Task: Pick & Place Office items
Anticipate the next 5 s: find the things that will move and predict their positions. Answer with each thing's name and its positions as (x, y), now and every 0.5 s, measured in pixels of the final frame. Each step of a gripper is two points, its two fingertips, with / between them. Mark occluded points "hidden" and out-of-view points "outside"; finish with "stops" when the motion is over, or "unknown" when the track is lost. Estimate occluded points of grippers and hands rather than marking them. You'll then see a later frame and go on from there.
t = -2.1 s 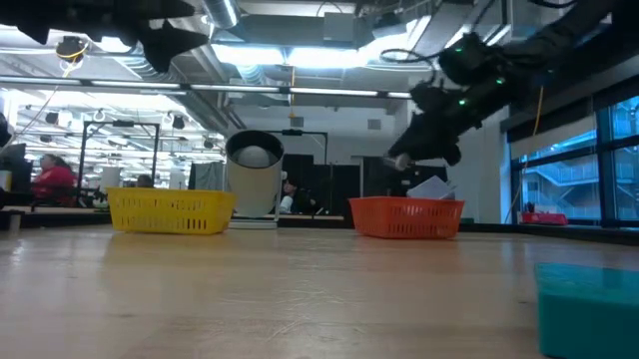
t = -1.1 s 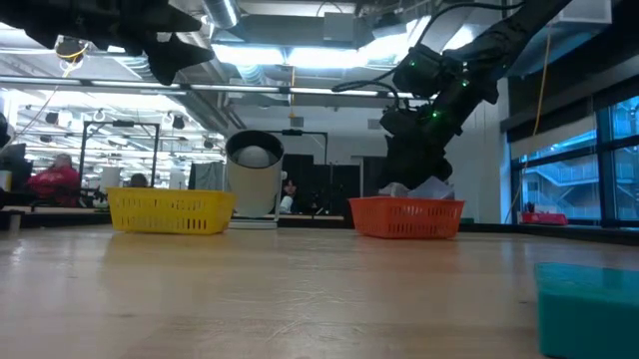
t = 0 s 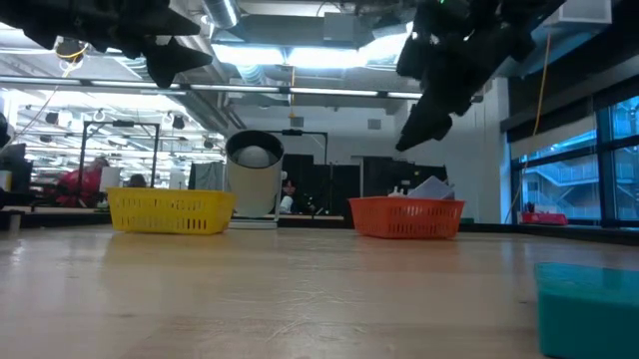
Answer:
robot's left gripper: (211, 60)/(199, 32) (211, 60)/(200, 33) (211, 61)/(200, 32) (209, 64)/(197, 36) (206, 70)/(195, 40) (204, 68)/(192, 36) (204, 68)/(192, 35) (200, 66)/(184, 32) (196, 73)/(182, 38) (196, 73)/(181, 38) (189, 65)/(170, 26)
robot's right gripper: (402, 137)/(398, 151) (466, 63)/(430, 94) outside/(427, 47) (531, 39)/(450, 99) outside/(504, 170) (629, 281)/(490, 254) outside/(533, 223) outside/(632, 174) outside outside outside

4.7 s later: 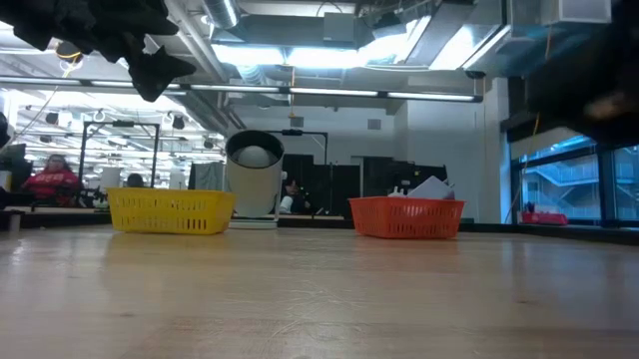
teal rectangular box: hidden hidden hidden (560, 295) (543, 285) (538, 282) (538, 282) (538, 282) (538, 282) (473, 226) (421, 156)
robot's left gripper: (194, 70)/(177, 34) (189, 63)/(170, 25) (189, 63)/(169, 24) (187, 64)/(166, 25) (184, 68)/(162, 29) (182, 71)/(160, 32) (183, 70)/(161, 31) (189, 63)/(169, 25) (189, 63)/(169, 24) (192, 61)/(172, 23) (210, 18)/outside
robot's right gripper: outside outside outside/(591, 324) (554, 294)/(466, 274) (525, 226)/(458, 227) outside/(523, 203) outside/(488, 190) (618, 256)/(473, 234) (629, 329)/(489, 297) (594, 319)/(511, 302) (420, 162)/(395, 159)

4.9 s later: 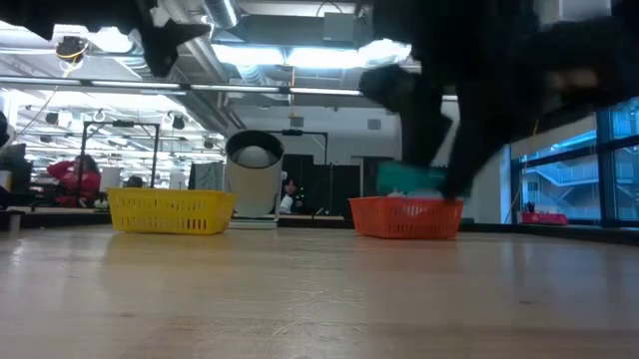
teal rectangular box: (421, 181) (418, 58) (420, 24) (364, 86) (336, 96) (334, 98) (331, 101) (329, 104) (328, 101) (326, 98) (324, 97)
robot's left gripper: (210, 30)/outside (201, 2)/outside (247, 37)/outside (273, 88)/(281, 58) (301, 101)/(313, 73) (317, 106)/(331, 78) (322, 105)/(331, 87) (324, 100)/(329, 91) (326, 97)/(332, 82) (325, 100)/(334, 74) (326, 97)/(330, 86)
robot's right gripper: (443, 205)/(412, 196) (422, 64)/(409, 71) (418, 21)/(414, 30) (360, 96)/(365, 94) (332, 104)/(338, 100) (330, 106)/(336, 103) (327, 105)/(333, 103) (323, 111)/(328, 108) (323, 108)/(328, 105) (323, 105)/(328, 102) (320, 103)/(325, 101)

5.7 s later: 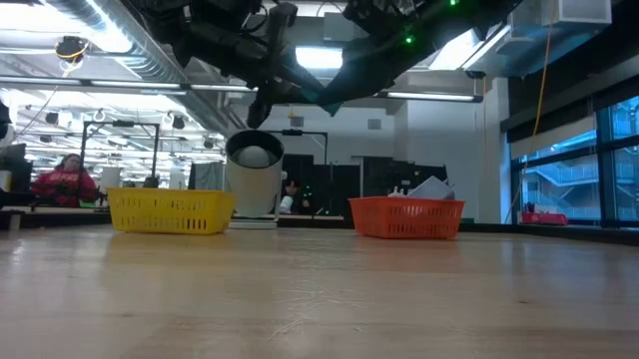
teal rectangular box: (321, 97) (237, 96) (199, 102) (181, 134) (168, 176) (181, 184) stops
robot's left gripper: (321, 99)/(324, 92) (248, 91)/(251, 85) (197, 101)/(200, 97) (181, 133)/(183, 130) (165, 178)/(169, 176) (168, 175)/(181, 167) (191, 101)/(206, 77) (151, 50)/(170, 3) (53, 18)/outside outside outside
robot's right gripper: (318, 103)/(332, 98) (328, 115)/(341, 109) (311, 54)/(324, 71) (401, 9)/(399, 37) (415, 12)/(409, 40) (417, 10)/(411, 38) (419, 20)/(412, 47) (426, 24)/(417, 52) (438, 8)/(424, 42) (443, 0)/(429, 37) outside/(437, 26)

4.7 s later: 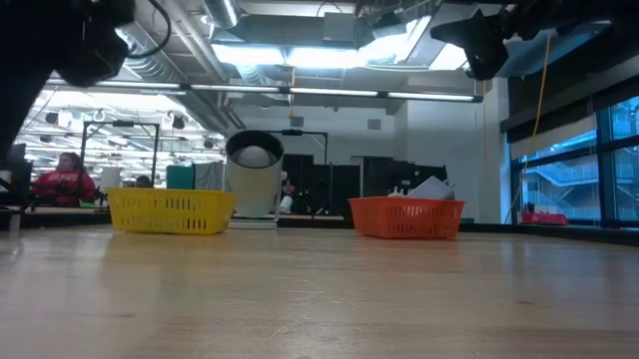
teal rectangular box: (181, 184) (181, 184) (181, 184) (181, 184) (181, 184) (181, 184) (181, 184) (181, 184) (181, 184) (171, 183) (128, 179)
blue marker-like item: hidden hidden hidden hidden hidden hidden (95, 149) (197, 79) (212, 121) (202, 165) (195, 184)
yellow plastic basket: (171, 210) (171, 210) (171, 210) (171, 210) (171, 210) (171, 210) (171, 210) (171, 210) (171, 210) (168, 210) (156, 209)
robot's left gripper: outside outside outside outside outside outside (91, 176)/(116, 164) (195, 84)/(208, 78) (207, 137)/(217, 129) (198, 176)/(207, 171) (192, 189)/(202, 185)
robot's right gripper: outside/(431, 35) outside/(439, 23) outside/(442, 18) outside/(443, 17) outside/(447, 11) outside/(453, 5) outside/(453, 2) outside outside outside outside

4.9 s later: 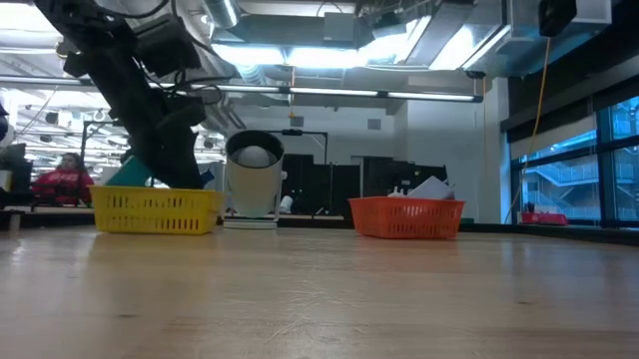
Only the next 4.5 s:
robot's left gripper: (189, 192)/(199, 189) (189, 188)/(200, 183) (183, 191)/(193, 187) (176, 194)/(189, 189) (178, 193)/(193, 187) (211, 78)/(218, 60) (191, 64)/(186, 41) (190, 75)/(183, 53) (192, 81)/(184, 64) (193, 86)/(187, 67)
robot's right gripper: outside outside outside outside outside outside outside outside/(538, 5) (576, 29)/(531, 52) (535, 61)/(509, 79)

